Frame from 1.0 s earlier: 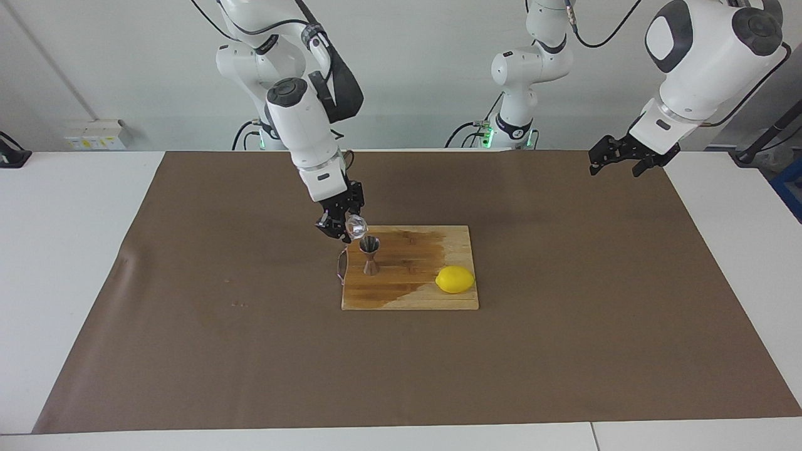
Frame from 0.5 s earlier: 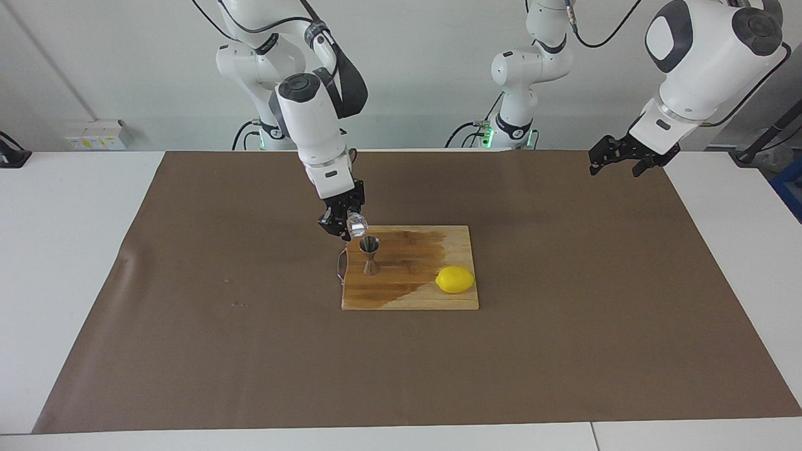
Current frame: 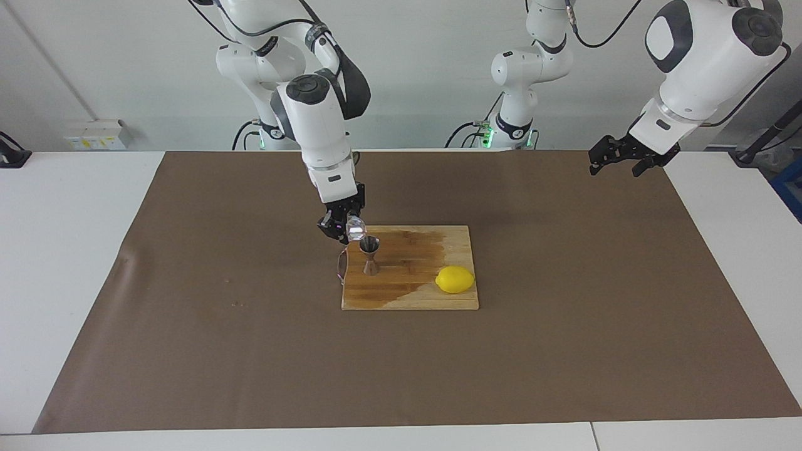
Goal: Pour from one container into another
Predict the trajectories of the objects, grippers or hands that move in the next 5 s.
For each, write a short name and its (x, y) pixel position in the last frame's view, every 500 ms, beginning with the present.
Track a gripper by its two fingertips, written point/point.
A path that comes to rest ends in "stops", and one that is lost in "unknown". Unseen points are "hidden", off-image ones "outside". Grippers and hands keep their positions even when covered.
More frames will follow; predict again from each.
small clear glass: (355, 228) (356, 229) (357, 233) (359, 236) (362, 236) (364, 236) (359, 227) (315, 229) (256, 251) (218, 271) (213, 277)
robot's right gripper: (345, 242)/(356, 229) (346, 242)/(357, 228) (347, 244)/(358, 231) (346, 248)/(356, 235) (350, 246)/(360, 233) (352, 249)/(361, 236) (350, 243)/(360, 228) (315, 242)/(324, 225) (255, 267)/(265, 249) (217, 285)/(230, 268) (214, 290)/(224, 273)

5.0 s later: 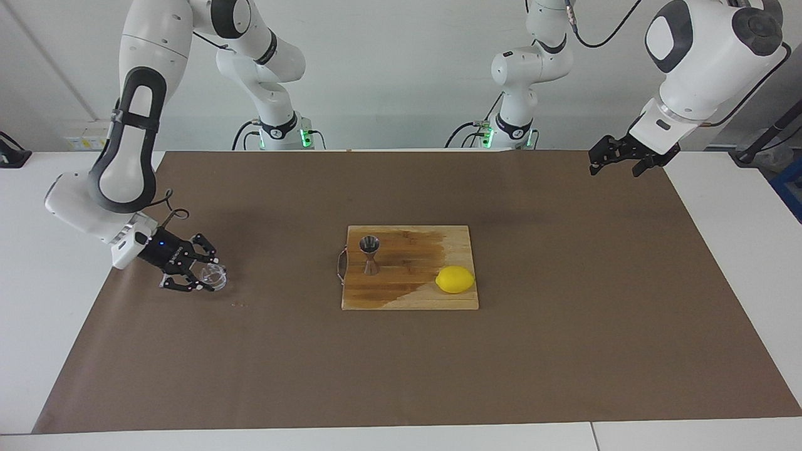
robot's right gripper: (214, 290)/(224, 273) (221, 289)/(230, 273) (224, 289)/(232, 273) (216, 295)/(232, 264) (209, 288)/(232, 255) (202, 278)/(232, 244) (186, 263)/(230, 244) (176, 222)/(221, 225) (162, 158)/(206, 165) (143, 144)/(188, 151) (147, 143)/(192, 148)

